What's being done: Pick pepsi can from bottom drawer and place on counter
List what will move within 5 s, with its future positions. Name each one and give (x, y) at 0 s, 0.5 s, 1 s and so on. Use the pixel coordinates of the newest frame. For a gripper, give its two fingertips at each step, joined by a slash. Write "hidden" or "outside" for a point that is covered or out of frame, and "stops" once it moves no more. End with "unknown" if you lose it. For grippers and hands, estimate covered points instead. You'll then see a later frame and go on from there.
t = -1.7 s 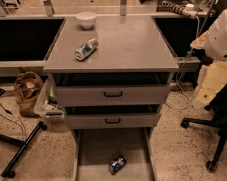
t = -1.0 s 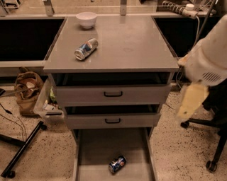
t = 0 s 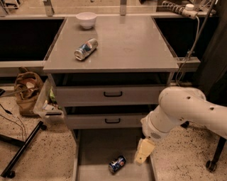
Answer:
robot gripper with yellow fingers: (137, 164)/(142, 120) (136, 164)/(140, 121) (133, 168)/(138, 127) (129, 174)/(134, 135) (125, 180)/(131, 144) (122, 175)/(130, 139) (118, 176)/(127, 141) (113, 176)/(122, 144) (107, 175)/(116, 145) (106, 177)/(113, 145) (107, 177)/(113, 147)

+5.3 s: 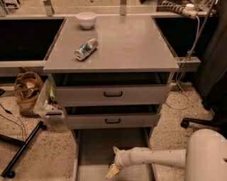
blue pepsi can: (117, 164) (117, 164) (117, 164) (117, 164) (117, 164) (117, 164) (116, 164) (114, 164) (113, 163) (115, 156) (116, 150)
robot gripper with yellow fingers: (107, 177)/(114, 147) (108, 176)/(115, 147) (109, 176)/(115, 148) (110, 176)/(115, 149) (112, 176)/(118, 149) (113, 175)/(118, 151) (110, 172)/(116, 154) (111, 169)/(115, 156) (111, 168)/(115, 157) (113, 161)/(117, 150) (115, 155)/(119, 145)

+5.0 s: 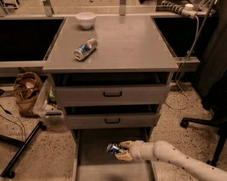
blue pepsi can: (116, 150) (117, 141) (118, 138) (118, 137) (119, 119) (119, 98) (119, 80) (124, 63) (125, 48) (124, 38) (120, 37)
robot gripper with yellow fingers: (115, 155)/(119, 145) (116, 147)/(120, 136) (116, 144)/(120, 133) (116, 142)/(121, 130) (117, 126)/(121, 112) (117, 106)/(121, 89) (117, 88)/(121, 71) (121, 70)/(125, 53) (123, 54)/(125, 38) (122, 43)/(124, 27) (118, 42)/(120, 27)

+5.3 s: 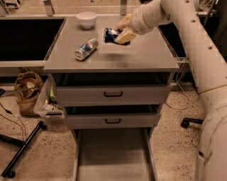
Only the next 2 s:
blue pepsi can: (117, 36) (119, 47) (121, 49) (121, 50) (120, 53)
robot gripper with yellow fingers: (115, 41)/(117, 27) (117, 51)/(119, 38) (119, 52)/(122, 40) (119, 53)/(122, 40) (118, 59)/(122, 42)

